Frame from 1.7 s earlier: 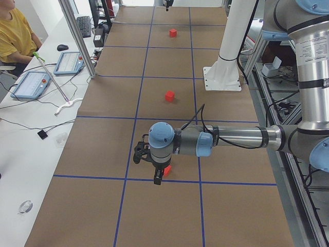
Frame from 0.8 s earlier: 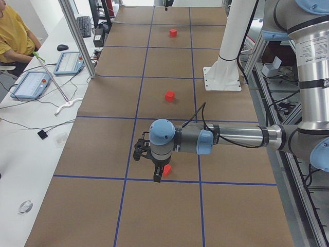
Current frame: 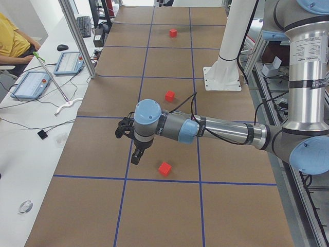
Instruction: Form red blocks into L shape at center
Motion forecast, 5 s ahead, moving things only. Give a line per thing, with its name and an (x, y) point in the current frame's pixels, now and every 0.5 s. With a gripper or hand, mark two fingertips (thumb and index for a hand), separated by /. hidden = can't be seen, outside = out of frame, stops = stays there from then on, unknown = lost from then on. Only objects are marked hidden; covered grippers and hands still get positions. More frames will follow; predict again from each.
red cube: (173, 33) (173, 33) (173, 33) (173, 33) (173, 33) (173, 33) (173, 33) (172, 34) (168, 39) (164, 45) (165, 58)
hand on the left: (32, 57)/(34, 58) (31, 57)/(34, 58) (31, 57)/(33, 59) (28, 57)/(31, 60) (26, 58)/(29, 60) (21, 64)/(24, 67) (15, 75)/(17, 78) (10, 83)/(12, 87) (13, 77)/(16, 81) (17, 71)/(20, 75) (18, 68)/(21, 73)
robot's left gripper: (137, 161)/(145, 145) (132, 157)/(142, 141) stops
robot's right gripper: (160, 8)/(158, 3) (160, 8)/(156, 4) (167, 15)/(162, 13) (170, 25)/(166, 22) (174, 31)/(169, 27) (176, 32)/(171, 29) (176, 34)/(172, 31) (176, 35)/(173, 33) (172, 35)/(169, 33) (164, 42)/(162, 40) (167, 60)/(166, 56)

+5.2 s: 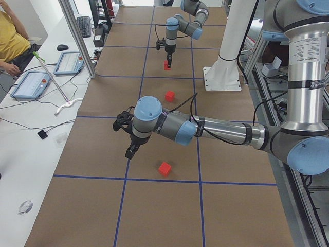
red cube: (167, 65) (169, 70) (171, 75) (171, 75) (172, 75) (172, 76) (172, 76) hidden hidden hidden hidden
robot's left gripper: (131, 156)/(141, 140) (131, 156)/(141, 140) (131, 156)/(141, 141) (131, 156)/(141, 141) (131, 157)/(141, 141) (130, 155)/(140, 140) (125, 134)/(135, 121) (137, 111)/(144, 100) (152, 99)/(159, 89) (161, 96)/(167, 87) (166, 98)/(172, 89)
robot's right gripper: (169, 67)/(169, 63) (174, 73)/(174, 69) (174, 76)/(174, 72) (174, 77)/(174, 72) (174, 77)/(174, 70) (170, 72)/(170, 65) (154, 52)/(154, 47) (149, 35)/(147, 30) (154, 23)/(150, 18) (159, 19)/(156, 14) (159, 19)/(156, 14)

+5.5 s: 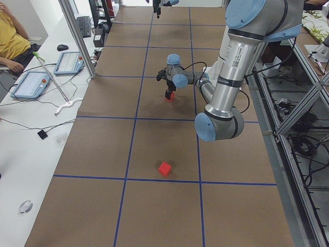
red cube: (170, 96) (170, 95) (168, 86) (165, 74) (163, 72) (161, 71) (159, 71) (160, 72) (160, 74) stops
robot's left gripper: (169, 99)/(174, 91) (170, 99)/(173, 93) (170, 93)/(172, 88) (167, 77)/(168, 72) (162, 70)/(162, 65) (160, 72)/(160, 68) (161, 74)/(161, 69) (162, 75)/(162, 71) stops

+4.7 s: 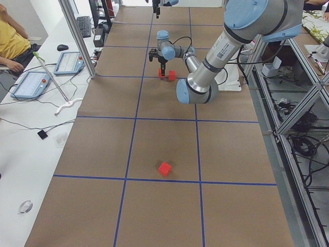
robot's left gripper: (163, 76)/(163, 72) (165, 77)/(165, 73) (167, 79)/(167, 74) (168, 79)/(168, 74) (168, 78)/(168, 73) (168, 78)/(168, 73) (168, 78)/(169, 73) (168, 78)/(169, 72) (167, 77)/(168, 70) (163, 72)/(165, 64) (157, 91)/(162, 81)

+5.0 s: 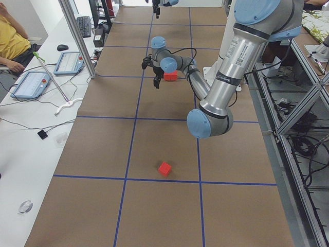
red cube: (164, 169) (164, 169) (164, 169) (164, 169) (164, 169) (164, 169) (164, 168) (163, 167) (157, 154) (147, 132) (138, 112)
robot's left gripper: (157, 89)/(162, 79) (155, 123)/(162, 112) (160, 153)/(168, 142) (164, 168)/(172, 155) (163, 173)/(171, 159) (162, 175)/(170, 161) (162, 175)/(169, 162) (163, 172)/(167, 164) (155, 158)/(160, 150) (141, 133)/(146, 127) (135, 114)/(141, 108)

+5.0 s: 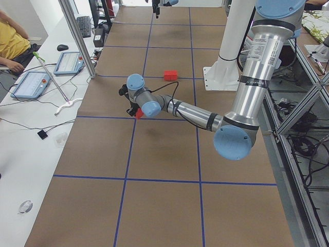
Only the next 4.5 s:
red cube: (138, 113) (141, 97) (137, 91) (139, 89) (145, 89) (150, 89) (156, 81) (160, 80) (163, 79) (166, 78)
hand on the left: (22, 65)/(24, 69) (22, 65)/(24, 69) (22, 65)/(24, 69) (23, 59)/(26, 63) (26, 46)/(30, 49) (30, 35)/(35, 37) (60, 43)/(66, 46) (62, 43)/(68, 46) stops
hand on the right: outside (2, 11)/(1, 7) (2, 11)/(1, 7) (3, 11)/(1, 7) (4, 12)/(2, 7) (5, 13)/(3, 8) (25, 25)/(22, 24) (33, 28)/(30, 29) (40, 30)/(38, 32) (46, 32)/(44, 35)
robot's left gripper: (135, 115)/(141, 110) (138, 99)/(144, 95) (136, 92)/(142, 88) (130, 88)/(138, 87) (133, 88)/(141, 89) (147, 88)/(154, 89) (153, 79)/(160, 80) (155, 78)/(162, 78) (161, 78)/(168, 78) (163, 77)/(169, 77)

